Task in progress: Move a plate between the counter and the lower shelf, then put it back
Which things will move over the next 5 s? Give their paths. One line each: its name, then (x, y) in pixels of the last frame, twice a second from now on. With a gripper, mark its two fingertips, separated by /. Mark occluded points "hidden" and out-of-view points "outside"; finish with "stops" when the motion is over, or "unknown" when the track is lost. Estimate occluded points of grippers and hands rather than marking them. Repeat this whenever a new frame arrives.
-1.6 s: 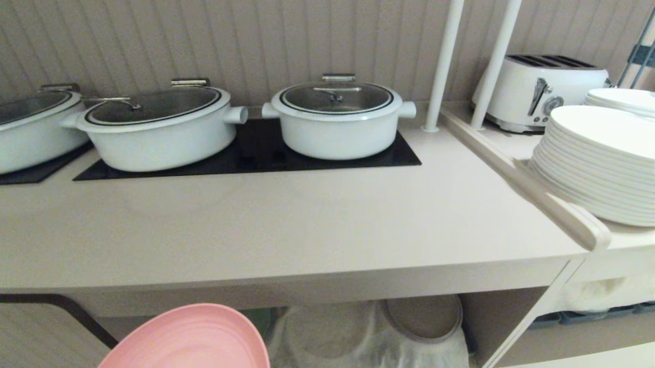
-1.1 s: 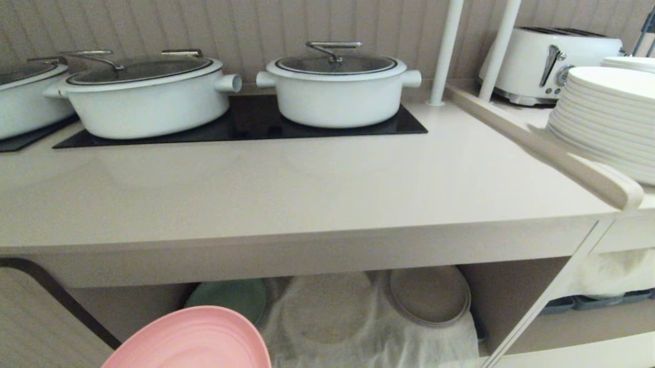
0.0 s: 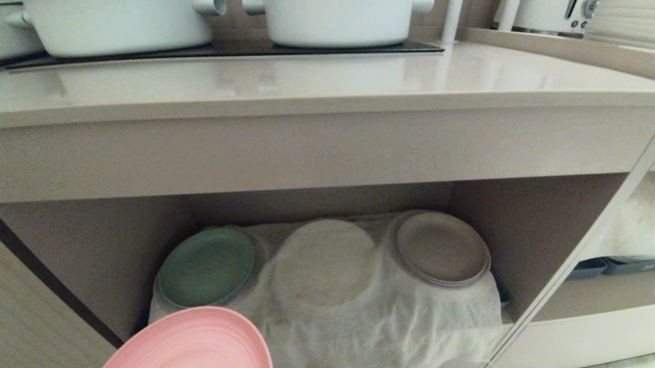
pink plate: (189, 361) (189, 361) (193, 355) (211, 349) (234, 341) (258, 332) (279, 323) (297, 315) (313, 301) (321, 285) (323, 273)
robot's left gripper: outside outside outside outside outside (192, 349)/(195, 348) (221, 327)/(224, 326) (242, 313)/(244, 312) (263, 301)/(265, 300) (272, 289)/(275, 288) (278, 278)/(280, 277)

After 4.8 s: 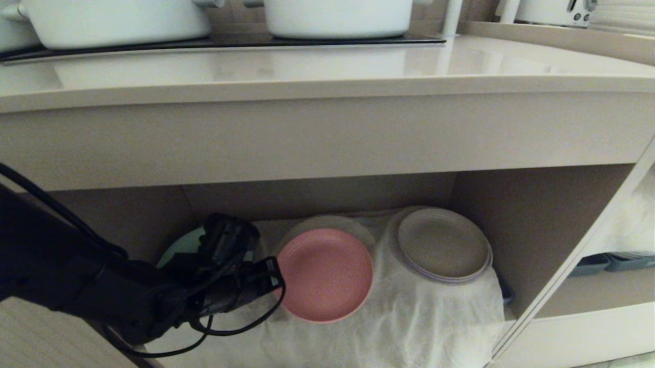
robot's left gripper: (276, 280)/(279, 279) (277, 276)/(279, 275) (279, 272)/(281, 271) (280, 271)/(282, 270) (282, 271)/(284, 270) (283, 273)/(285, 272) (283, 271)/(285, 270) (283, 272)/(285, 271) (283, 272)/(287, 269) (273, 278)/(297, 263) (266, 280)/(299, 260)

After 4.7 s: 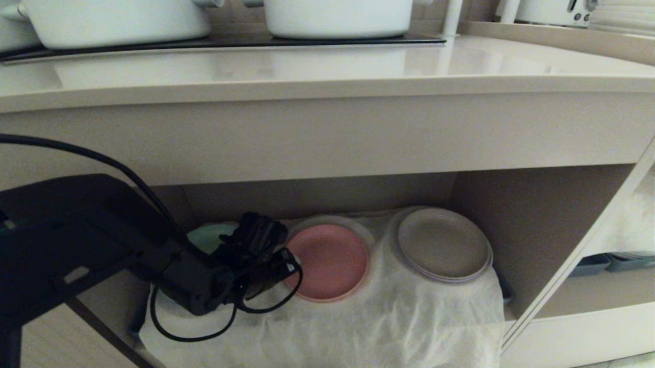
robot's left gripper: (270, 279)/(298, 261) (264, 280)/(299, 259) (257, 288)/(295, 265) (250, 297)/(292, 273) (253, 298)/(279, 284) (255, 302)/(257, 301) (236, 318)/(238, 317) (212, 329)/(214, 329) (195, 337)/(196, 336) (188, 329)/(190, 328) (157, 312)/(158, 312)

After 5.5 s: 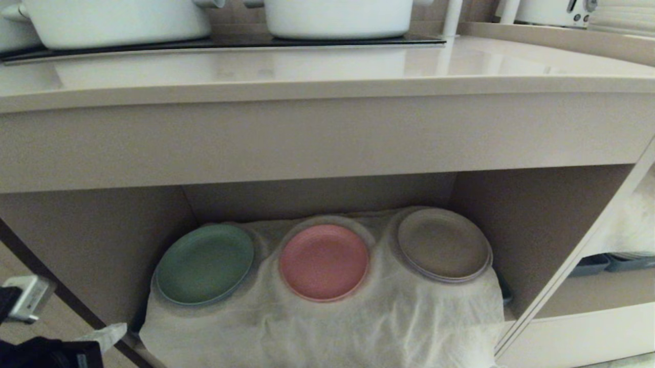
robot's left gripper: (122, 328)/(124, 328) (112, 330)/(113, 330) (114, 340)/(116, 340) (112, 349)/(114, 349) outside outside outside stops

